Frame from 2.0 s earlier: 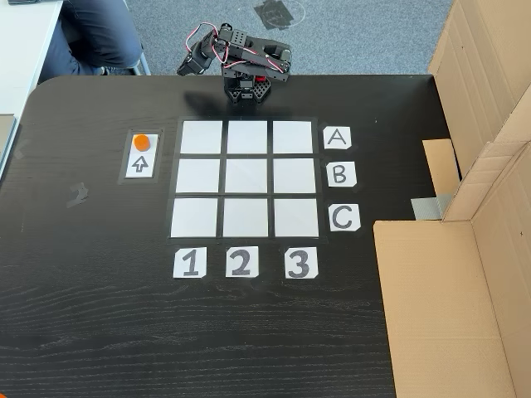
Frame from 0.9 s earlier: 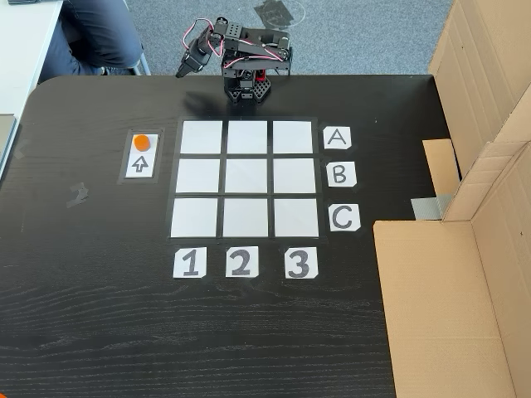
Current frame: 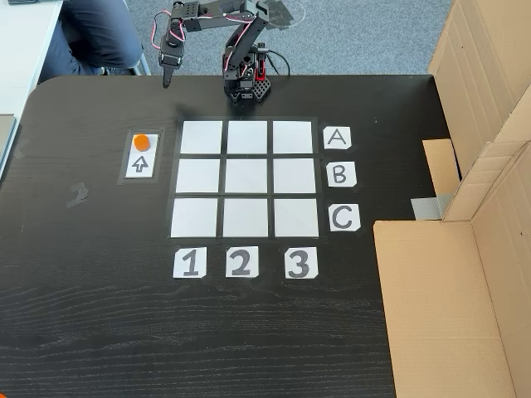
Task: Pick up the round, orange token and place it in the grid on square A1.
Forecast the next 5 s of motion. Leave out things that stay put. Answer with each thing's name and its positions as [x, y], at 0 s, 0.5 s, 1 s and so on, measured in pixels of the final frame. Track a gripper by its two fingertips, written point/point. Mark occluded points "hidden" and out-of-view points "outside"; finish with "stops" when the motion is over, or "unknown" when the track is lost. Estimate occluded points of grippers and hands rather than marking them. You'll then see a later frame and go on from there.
round orange token: [142, 143] [142, 143] [142, 143] [142, 143] [142, 143] [140, 143] [139, 144] [139, 144] [139, 142] [138, 140] [138, 125]
gripper: [166, 82]/[167, 71] [162, 98]/[159, 85] [156, 117]/[151, 103] [159, 136]/[152, 121] [155, 141]/[149, 126] [148, 143]/[143, 128] [144, 144]/[140, 129] [140, 143]/[136, 128] [140, 144]/[137, 133] [140, 144]/[138, 136] [140, 128]/[138, 120]

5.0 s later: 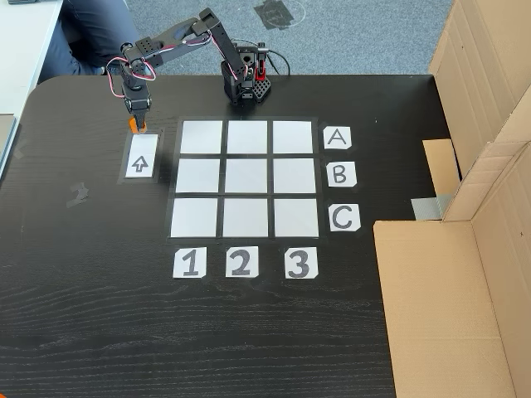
round orange token: [138, 125] [147, 104] [169, 100] [191, 109] [198, 121] [200, 128] [202, 132] stops
gripper: [140, 128]/[138, 120] [148, 103]/[146, 95] [176, 102]/[173, 95] [198, 112]/[193, 104] [201, 122]/[196, 115] [202, 130]/[197, 123] [204, 132]/[198, 126] [204, 133]/[197, 124] [195, 134]/[185, 120] [160, 122]/[153, 104] [144, 88]/[142, 71]

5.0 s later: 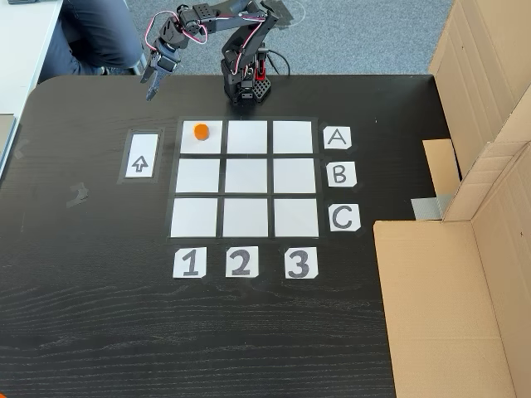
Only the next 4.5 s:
gripper: [144, 88]/[142, 71] [145, 59]/[150, 45] [155, 55]/[160, 45] [165, 65]/[168, 60] [171, 72]/[172, 70] [173, 75]/[173, 75] stops

